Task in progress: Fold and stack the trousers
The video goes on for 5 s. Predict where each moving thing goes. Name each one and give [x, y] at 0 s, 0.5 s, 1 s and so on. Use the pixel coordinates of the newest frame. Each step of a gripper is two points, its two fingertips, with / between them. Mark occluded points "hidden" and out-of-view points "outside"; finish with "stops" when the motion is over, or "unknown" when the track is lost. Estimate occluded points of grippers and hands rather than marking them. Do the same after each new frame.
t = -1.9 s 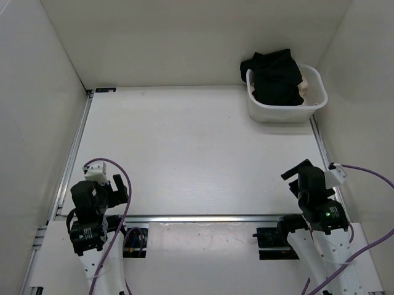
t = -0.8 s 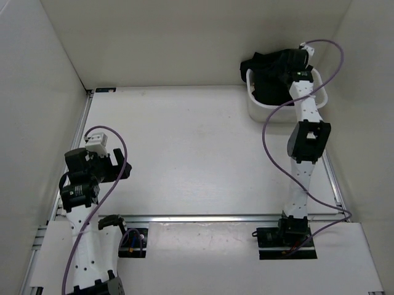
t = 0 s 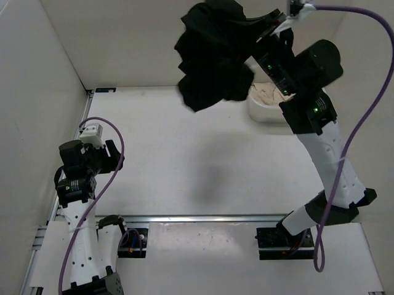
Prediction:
black trousers: [215, 55] [173, 135] [179, 147] [182, 152] [188, 151] [193, 147] [194, 140] [195, 132] [189, 133] [202, 145] [202, 147]
robot's left gripper: [109, 157]/[124, 156] [84, 141]/[107, 138] [110, 160]/[128, 158] [136, 168]/[151, 169] [143, 177]/[143, 177] [131, 171]/[147, 172] [154, 167]/[165, 169] [132, 148]/[132, 148] [67, 112]/[67, 112] [102, 106]/[121, 106] [196, 153]/[210, 167]
robot's right gripper: [219, 17]/[220, 17] [181, 88]/[184, 87] [194, 126]/[213, 124] [192, 175]/[210, 168] [228, 156]/[228, 156] [201, 113]/[221, 109] [220, 148]/[238, 152] [231, 144]/[231, 144] [268, 101]/[268, 101] [267, 114]/[267, 114] [273, 114]/[273, 114]

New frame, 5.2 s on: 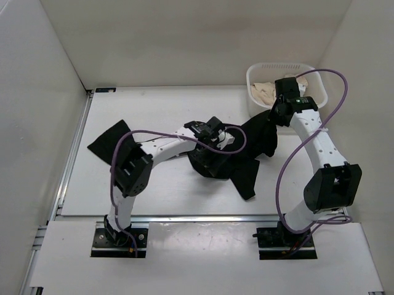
black trousers: [200, 147] [200, 147] [179, 149] [174, 150] [177, 145] [190, 138] [198, 150] [193, 153] [192, 148] stops
robot's left gripper: [202, 164]/[215, 176] [198, 165]/[198, 165] [114, 133]/[134, 135] [77, 183]/[97, 174] [91, 174]/[91, 174] [57, 136]/[57, 136] [69, 182]/[69, 182] [58, 170]/[58, 170] [66, 183]/[66, 183] [68, 186]/[68, 186] [67, 188]/[67, 188]
robot's right gripper: [274, 122]/[274, 122] [278, 123]/[278, 123] [270, 131]/[270, 131] [266, 137]/[266, 137] [268, 132]/[268, 132] [297, 105]/[297, 105] [293, 171]/[293, 171] [293, 128]/[298, 130] [289, 167]/[298, 185] [283, 151]/[284, 167] [279, 162]/[278, 164]

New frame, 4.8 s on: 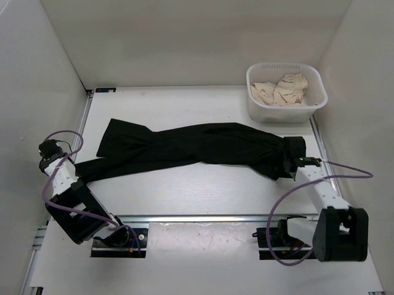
black trousers: [193, 149] [188, 152] [198, 165] [184, 150] [197, 163] [200, 169] [199, 169] [198, 176] [198, 179] stops
robot's left gripper: [68, 187]/[68, 187] [58, 185]/[58, 185] [57, 185]/[57, 185] [62, 147]/[62, 147] [70, 208]/[86, 197] [70, 194]/[87, 184] [77, 197]/[77, 197] [64, 210]/[79, 200] [97, 131]/[113, 127] [114, 132]/[126, 131] [115, 133]/[115, 133]
robot's right gripper: [279, 150]/[277, 168] [285, 146]/[285, 146] [291, 190]/[291, 190] [309, 139]/[309, 139] [307, 193]/[307, 193] [314, 193]/[314, 193] [319, 190]/[319, 190] [321, 186]/[335, 206] [307, 145]/[320, 158] [295, 151]/[306, 162] [300, 159]/[300, 159]

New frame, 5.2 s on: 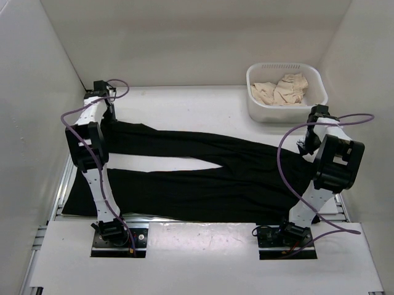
black trousers: [198, 179] [196, 178] [192, 181] [192, 181] [193, 179] [196, 176] [196, 178] [195, 178] [195, 178] [190, 176] [191, 189]
robot's left gripper: [110, 129]/[110, 129] [95, 110]/[95, 110] [81, 171]/[93, 167] [77, 167]/[90, 161] [93, 156]/[93, 156] [80, 162]/[94, 157] [71, 185]/[87, 177] [83, 152]/[98, 146] [94, 149]/[94, 148] [64, 143]/[64, 143] [67, 188]/[67, 188]
robot's right gripper: [303, 155]/[303, 155] [312, 139]/[312, 139] [299, 164]/[299, 164] [302, 158]/[302, 158] [304, 151]/[304, 151] [305, 145]/[305, 145] [308, 147]/[308, 147] [305, 148]/[305, 148] [310, 138]/[310, 138] [314, 150]/[314, 150] [305, 185]/[305, 185]

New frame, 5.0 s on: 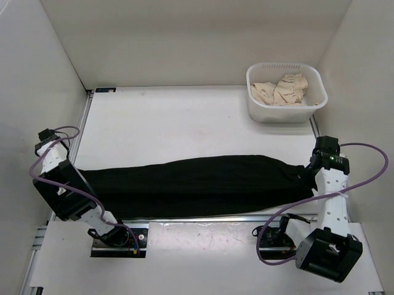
black trousers: [191, 189] [190, 191] [188, 193] [188, 193] [188, 193] [191, 186] [197, 175] [196, 174] [193, 172] [189, 170] [174, 171]
robot's left gripper: [66, 187]/[66, 187] [64, 196]/[64, 196] [62, 213]/[70, 210] [52, 202]/[69, 193] [68, 206]/[77, 201] [82, 190]/[82, 190] [86, 177]/[86, 177] [88, 181]/[88, 181] [91, 180]/[91, 180] [105, 170]/[105, 170] [106, 165]/[106, 165]
robot's right gripper: [306, 185]/[306, 185] [305, 191]/[305, 191] [307, 194]/[307, 194] [303, 187]/[310, 194] [286, 172]/[292, 178] [283, 176]/[284, 177] [281, 144]/[296, 158] [290, 168]/[302, 185] [296, 164]/[296, 164] [253, 130]/[254, 130] [192, 162]/[193, 161]

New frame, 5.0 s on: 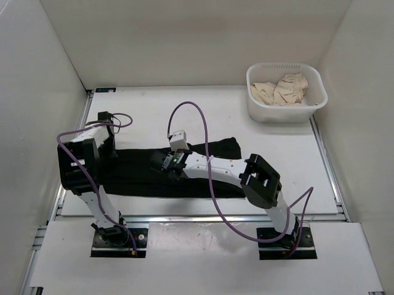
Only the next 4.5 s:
black trousers: [174, 171] [174, 171] [174, 171] [178, 171] [214, 166] [230, 168] [237, 167] [246, 167] [249, 169] [224, 159]
robot's left gripper: [106, 165]/[106, 165] [106, 166]/[107, 166] [104, 169]/[107, 169] [96, 170]/[106, 170] [101, 167]/[114, 166] [149, 168]/[161, 169] [146, 163]/[159, 165] [191, 163]/[204, 171] [219, 175]/[225, 181] [195, 147]/[195, 147]
robot's right gripper: [192, 162]/[193, 161] [159, 183]/[174, 169] [212, 159]/[232, 158] [224, 170]/[232, 173] [265, 134]/[265, 134] [210, 179]/[210, 179] [217, 169]/[217, 169] [262, 152]/[262, 152] [263, 153]/[263, 153] [251, 157]/[251, 157]

